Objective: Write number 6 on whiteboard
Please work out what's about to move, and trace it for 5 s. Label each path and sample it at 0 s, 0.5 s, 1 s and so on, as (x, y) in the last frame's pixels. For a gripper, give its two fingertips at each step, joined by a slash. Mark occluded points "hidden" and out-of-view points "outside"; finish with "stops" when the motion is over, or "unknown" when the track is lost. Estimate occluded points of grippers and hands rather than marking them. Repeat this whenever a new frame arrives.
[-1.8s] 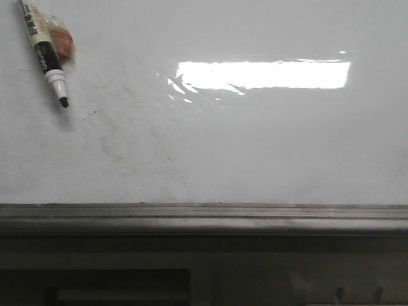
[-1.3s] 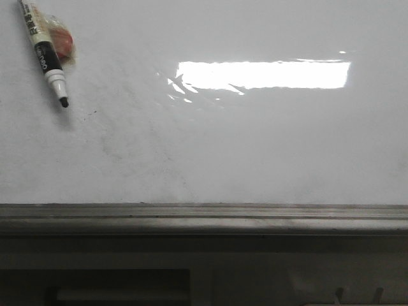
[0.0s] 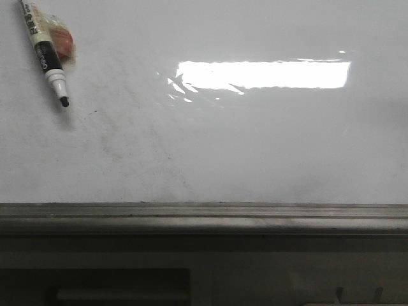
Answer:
black whiteboard marker with taped red magnet: (46, 43) (46, 43) (46, 43) (40, 36) (28, 35) (11, 58) (54, 55) (72, 50) (106, 45) (152, 33) (200, 19)
left gripper: outside outside (63, 55)/(11, 83) (56, 52)/(26, 68) (50, 50)/(38, 56) outside (47, 118)/(38, 98) (65, 111)/(57, 87) (95, 105)/(88, 81) outside outside
right gripper: outside outside outside outside outside outside outside (131, 0)/(153, 6) (141, 0)/(152, 12) outside outside

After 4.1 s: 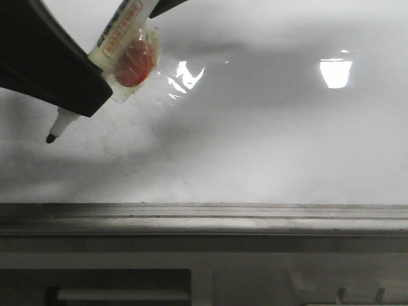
black whiteboard marker with taped red magnet: (113, 45) (162, 30) (210, 16) (258, 1) (250, 1) (265, 4) (288, 18) (222, 41) (200, 8) (175, 7) (176, 9)
left gripper: (102, 104)/(96, 80) outside outside outside outside outside outside outside outside outside (121, 31)/(108, 50)
right gripper: (143, 0)/(152, 14) outside outside outside outside outside (316, 6)/(332, 9) (244, 31)/(263, 41) outside outside outside

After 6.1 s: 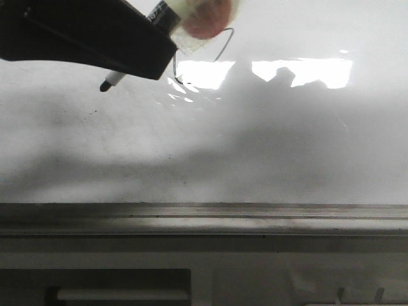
black whiteboard marker with taped red magnet: (177, 11) (33, 3) (52, 14) (78, 23) (76, 23) (75, 26) stops
left gripper: (168, 62)/(156, 50) outside (68, 29)/(50, 46) (92, 49)/(71, 59) (95, 51)/(71, 62) (40, 10)/(24, 15) outside outside outside outside outside

